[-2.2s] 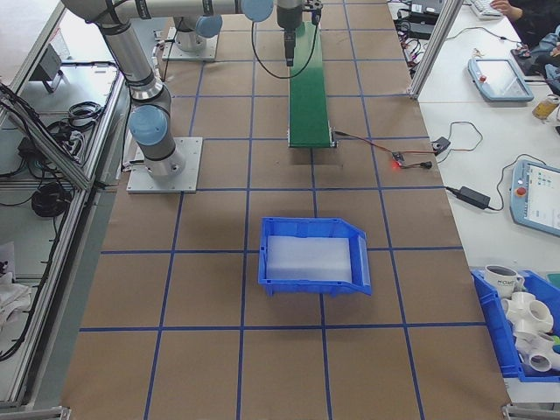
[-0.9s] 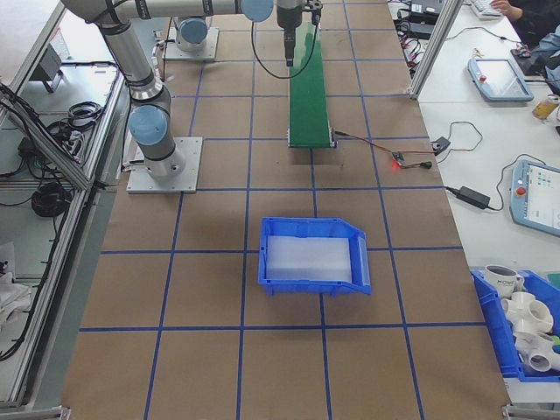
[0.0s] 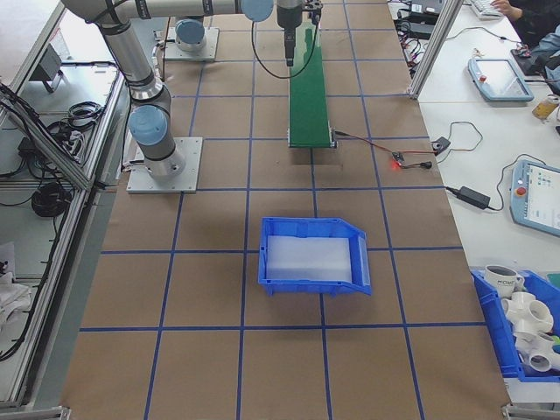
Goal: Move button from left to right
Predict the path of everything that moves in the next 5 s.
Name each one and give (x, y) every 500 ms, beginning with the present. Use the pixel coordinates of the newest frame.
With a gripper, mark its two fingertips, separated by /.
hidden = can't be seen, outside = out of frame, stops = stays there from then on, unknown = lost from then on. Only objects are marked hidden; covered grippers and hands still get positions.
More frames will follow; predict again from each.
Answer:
green push button: (307, 24) (307, 26) (307, 28) (307, 33) (307, 40) (308, 50) (308, 59) hidden hidden hidden (311, 81)
robot gripper: (290, 66)/(290, 62) (290, 66)/(290, 62) (290, 66)/(290, 62) (291, 67)/(291, 62) (293, 68)/(293, 64) (303, 77)/(303, 72) (312, 85)/(312, 80) (314, 92)/(314, 87) (315, 99)/(315, 94) (318, 98)/(318, 93) (319, 96)/(319, 91)

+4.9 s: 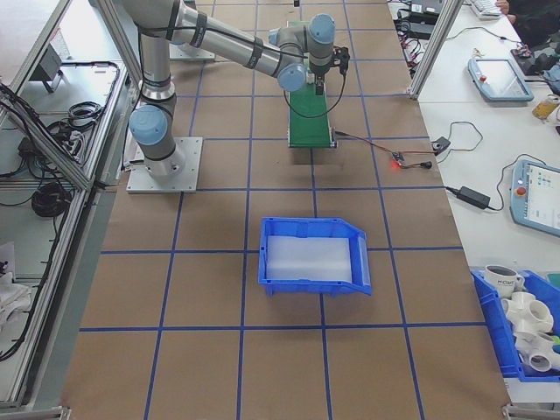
green push button: (311, 79) (311, 87) (311, 96) (313, 104) (319, 110) (325, 117) (328, 142) (329, 179) (325, 207) (320, 235) (317, 255)
robot gripper: (319, 94)/(319, 89) (318, 99)/(318, 94) (317, 104)/(317, 99) (317, 110)/(317, 104) (322, 115)/(322, 111) (326, 121)/(326, 117) (329, 148)/(329, 143) (331, 187)/(330, 181) (329, 214)/(323, 209) (326, 240)/(316, 235) (324, 252)/(308, 246)

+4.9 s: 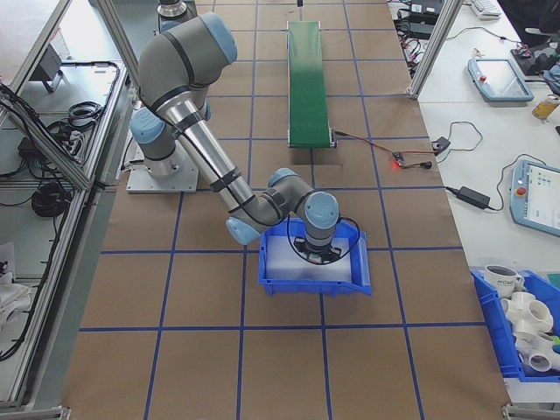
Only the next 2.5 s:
robot gripper: (324, 259)/(311, 255) (323, 233)/(301, 223) (322, 206)/(292, 190) (317, 157)/(295, 140) (312, 107)/(298, 91) (304, 78)/(297, 64)

